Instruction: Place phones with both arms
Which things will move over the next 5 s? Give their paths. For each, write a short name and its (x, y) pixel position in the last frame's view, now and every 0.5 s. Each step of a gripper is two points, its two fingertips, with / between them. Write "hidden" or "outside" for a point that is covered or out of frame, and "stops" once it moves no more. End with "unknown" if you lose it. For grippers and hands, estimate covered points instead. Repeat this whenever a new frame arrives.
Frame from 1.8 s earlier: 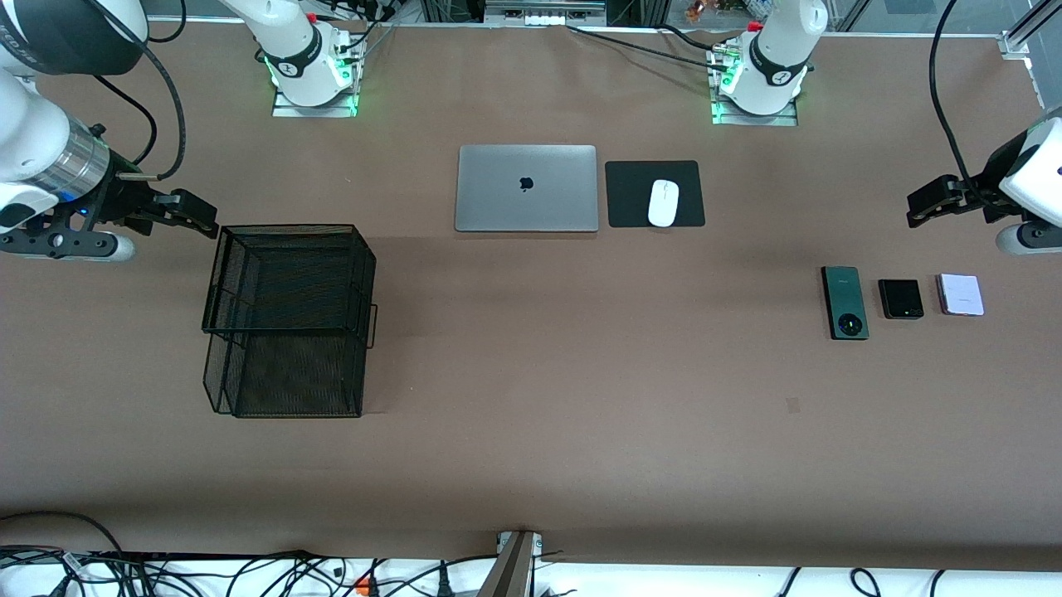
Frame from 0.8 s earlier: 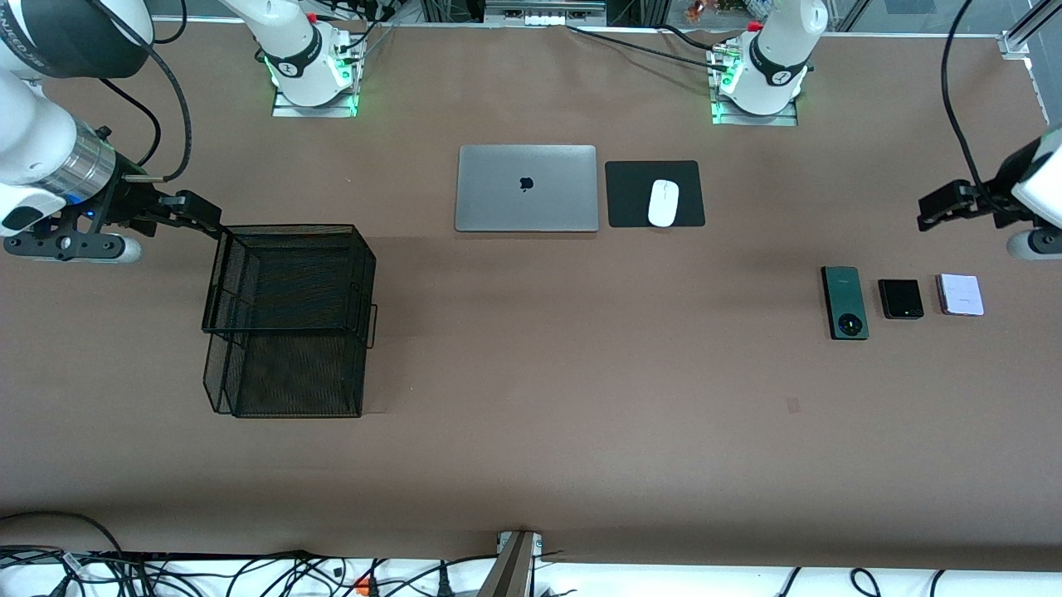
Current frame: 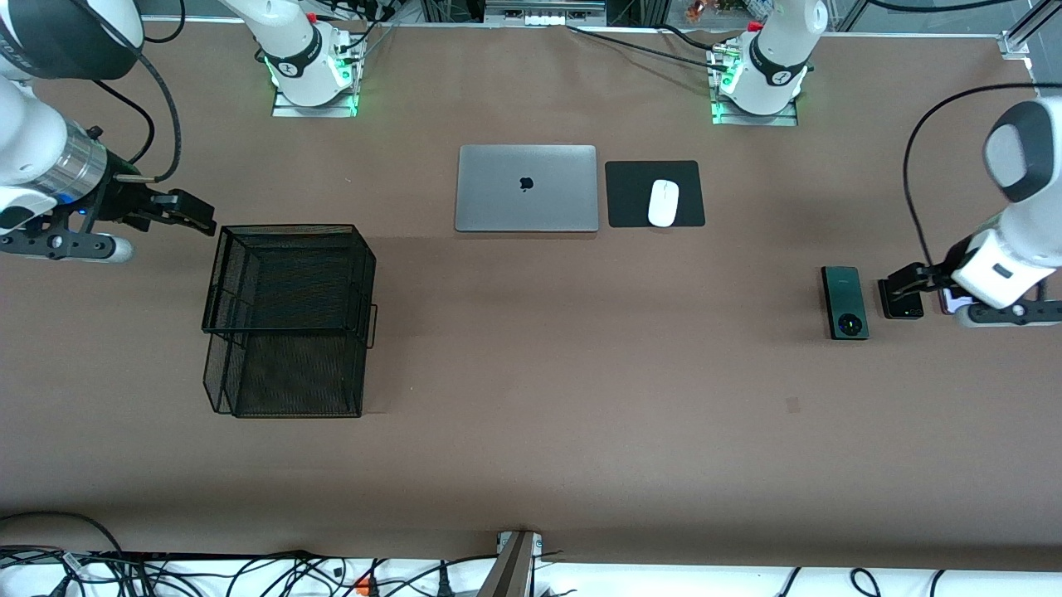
dark green phone: (845, 303) (845, 303) (845, 303) (845, 303) (845, 303) (846, 305) (836, 320) (763, 330) (641, 319) (556, 307) (501, 299)
robot's left gripper: (891, 295)/(946, 293) (850, 299)/(899, 301) (828, 303)/(873, 306) (825, 304)/(867, 307) (826, 304)/(867, 304) (828, 308)/(861, 305) (813, 316)/(847, 315) (760, 338)/(796, 336) (615, 316)/(650, 310) (524, 307)/(559, 301) (481, 298)/(516, 296)
robot's right gripper: (150, 227)/(210, 231) (136, 227)/(195, 233) (135, 226)/(194, 232) (139, 227)/(199, 233) (136, 248)/(194, 256) (156, 286)/(213, 291) (178, 289)/(234, 293) (185, 296)/(240, 301) (184, 297)/(239, 302) (182, 296)/(239, 300) (193, 301)/(249, 304)

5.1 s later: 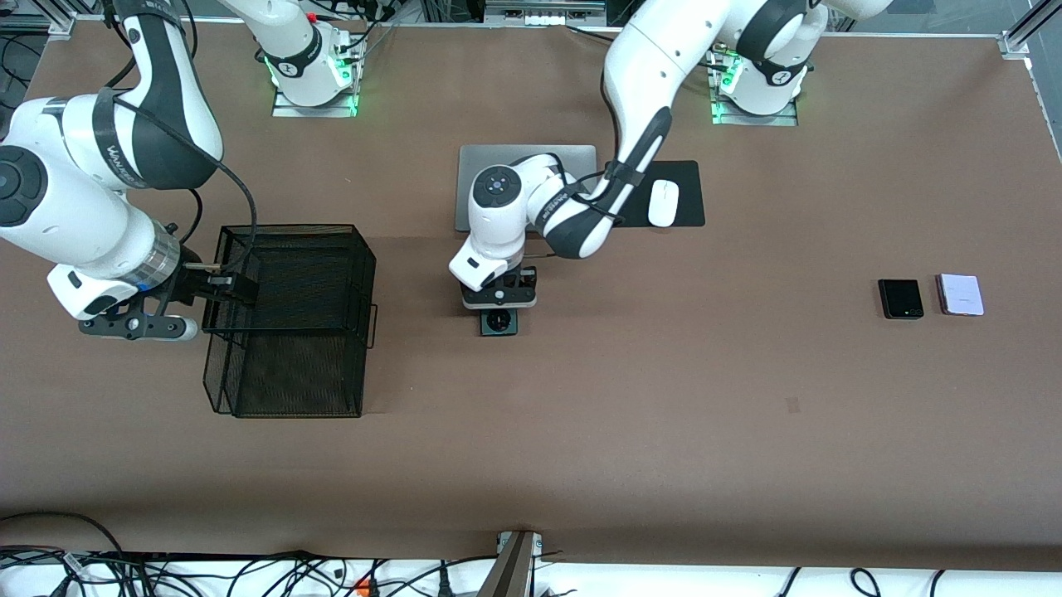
dark green phone: (498, 297) (498, 297) (498, 297) (498, 297) (498, 297) (498, 297) (498, 297) (498, 297) (496, 299) (489, 307) (471, 319)
robot's left gripper: (480, 297)/(514, 296) (474, 300)/(516, 299) (511, 313)/(558, 306) (640, 305)/(689, 302) (789, 296)/(841, 300) (862, 300)/(914, 302) (902, 287)/(951, 288) (890, 289)/(936, 288) (881, 292)/(925, 293) stops
robot's right gripper: (194, 301)/(250, 304) (198, 301)/(254, 303) (209, 283)/(265, 287) (310, 263)/(366, 261) (445, 272)/(492, 266) (461, 283)/(505, 276) (476, 293)/(518, 286) (472, 300)/(513, 293) (477, 298)/(517, 292) (480, 301)/(514, 295) (454, 321)/(491, 317)

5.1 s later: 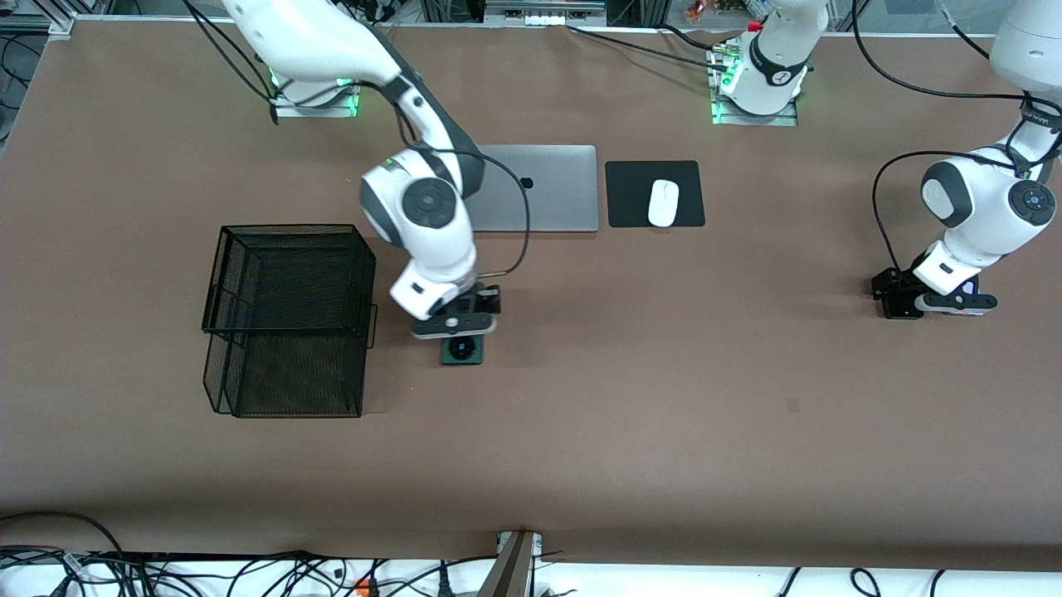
dark green phone: (463, 323) (309, 320) (243, 272) (247, 269) (249, 278) (251, 280) stops
black folded flip phone: (901, 298) (896, 308) (890, 333) (770, 343) (662, 334) (606, 325) (549, 315) (508, 308) stops
robot's left gripper: (877, 297)/(918, 298) (877, 307)/(912, 308) (872, 330)/(909, 331) (754, 343)/(790, 340) (633, 333)/(668, 323) (533, 315)/(569, 311) (491, 302)/(526, 302) (486, 310)/(528, 310) (571, 331)/(616, 324) (730, 320)/(779, 318) (869, 314)/(922, 315)
robot's right gripper: (441, 324)/(480, 321) (293, 316)/(340, 316) (219, 268)/(261, 268) (229, 267)/(268, 267) (234, 277)/(273, 277) (237, 279)/(275, 279) (224, 289)/(272, 290) (219, 299)/(270, 299) (244, 294)/(297, 297) (390, 280)/(439, 279) (464, 298)/(509, 295)

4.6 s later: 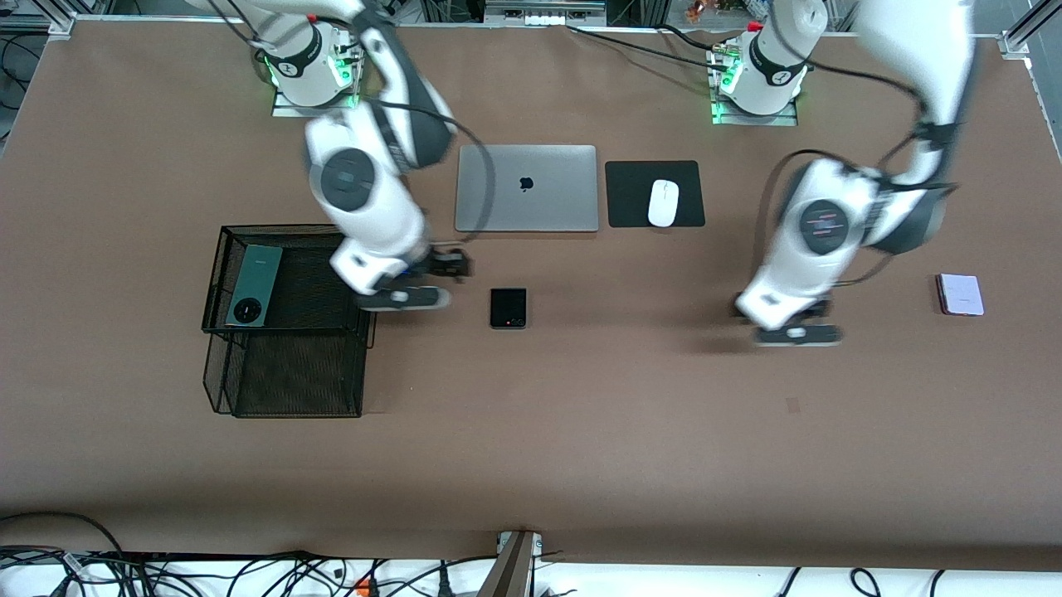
black folded flip phone: (508, 308) (508, 308) (508, 308) (508, 308) (508, 308) (508, 308) (505, 311) (485, 328) (453, 335) hidden (302, 285)
lilac folded flip phone: (959, 295) (959, 295) (959, 295) (959, 295) (959, 295) (960, 295) (959, 298) (940, 316) (887, 335) (767, 344) (647, 334)
robot's left gripper: (751, 318)/(801, 318) (884, 313)/(937, 313) (934, 295)/(985, 293) (937, 286)/(981, 285) (942, 292)/(985, 291) (938, 297)/(981, 297) (940, 298)/(977, 298) (922, 312)/(958, 311) (866, 346)/(901, 340) (739, 356)/(774, 347) (625, 336)/(661, 326)
robot's right gripper: (412, 282)/(460, 280) (469, 301)/(513, 298) (484, 309)/(526, 307) (483, 310)/(525, 307) (484, 309)/(527, 305) (486, 306)/(528, 302) (492, 306)/(527, 302) (484, 314)/(520, 311) (405, 320)/(447, 320) (286, 295)/(332, 296) (277, 280)/(318, 283)

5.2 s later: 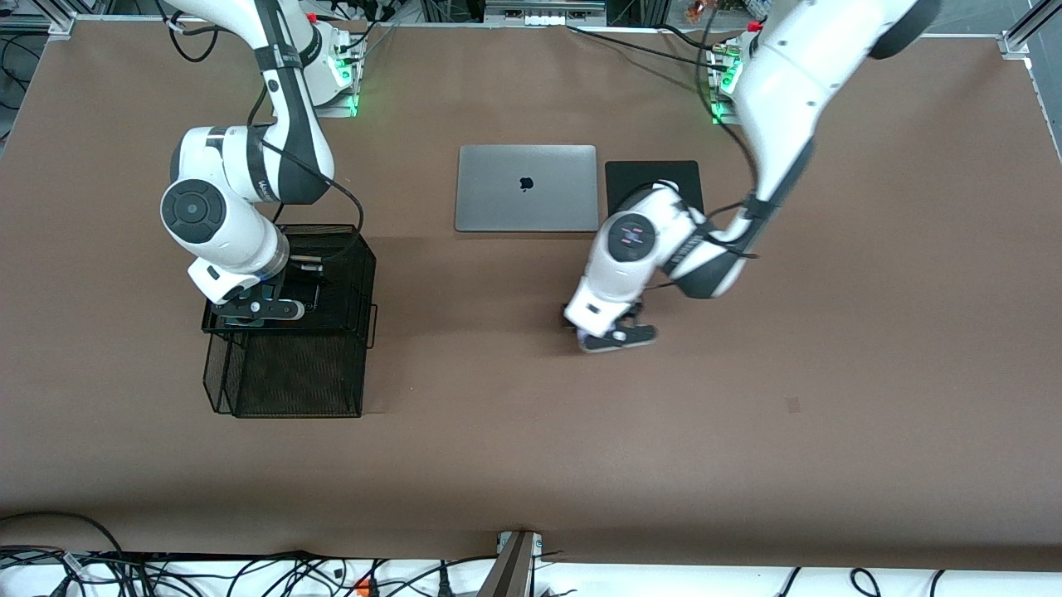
robot's left gripper: (577, 327)/(614, 320) (505, 309)/(542, 309) (491, 315)/(527, 314) (504, 331)/(548, 326) (604, 368)/(652, 355) (718, 355)/(775, 344) (842, 300)/(910, 291) (888, 240)/(961, 231) (910, 189)/(984, 186) (891, 191)/(962, 189) (899, 180)/(970, 178)
robot's right gripper: (279, 280)/(320, 282) (282, 278)/(323, 281) (278, 280)/(327, 284) (275, 288)/(325, 291) (272, 289)/(324, 291) (334, 277)/(388, 282) (461, 290)/(510, 291) (490, 309)/(534, 307) (485, 313)/(529, 309) stops

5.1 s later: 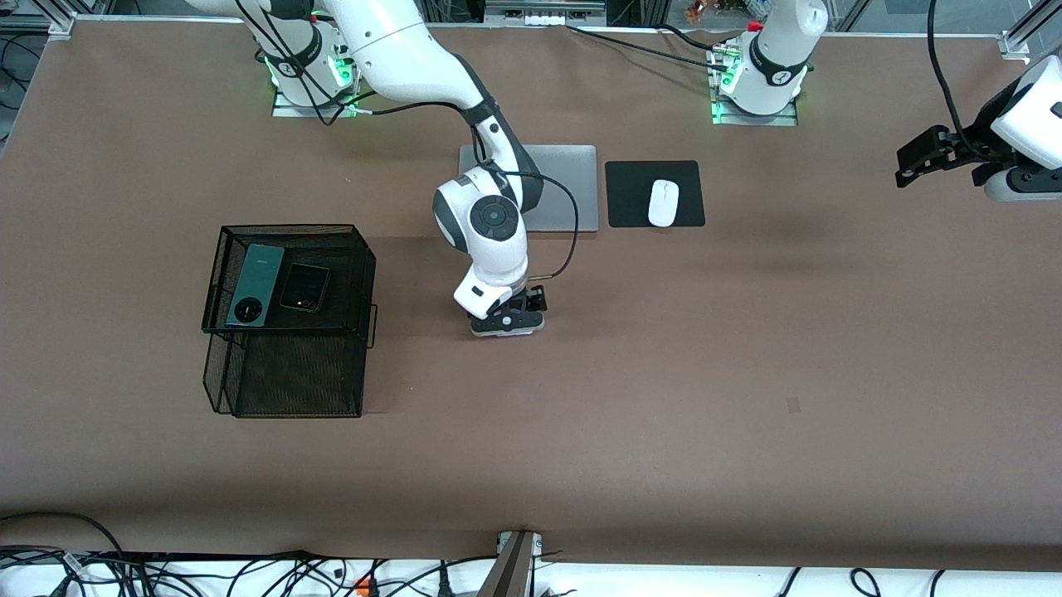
lilac folded flip phone: (513, 315) (513, 315) (509, 316) (444, 341) (379, 365) (328, 386) (285, 406) (289, 396) (291, 383) stops
robot's left gripper: (900, 180)/(971, 178) (901, 183)/(972, 182) (901, 187)/(972, 186) (902, 187)/(973, 186) (896, 190)/(966, 189) (897, 191)/(967, 191) (895, 197)/(966, 197) (894, 200)/(964, 199) stops
robot's right gripper: (487, 320)/(529, 316) (489, 318)/(532, 313) (493, 320)/(529, 315) (479, 337)/(518, 335) (374, 362)/(420, 363) (260, 399)/(309, 394) (261, 408)/(307, 404) (268, 397)/(311, 394) (271, 381)/(312, 379) (269, 380)/(316, 377) (252, 371)/(302, 368)

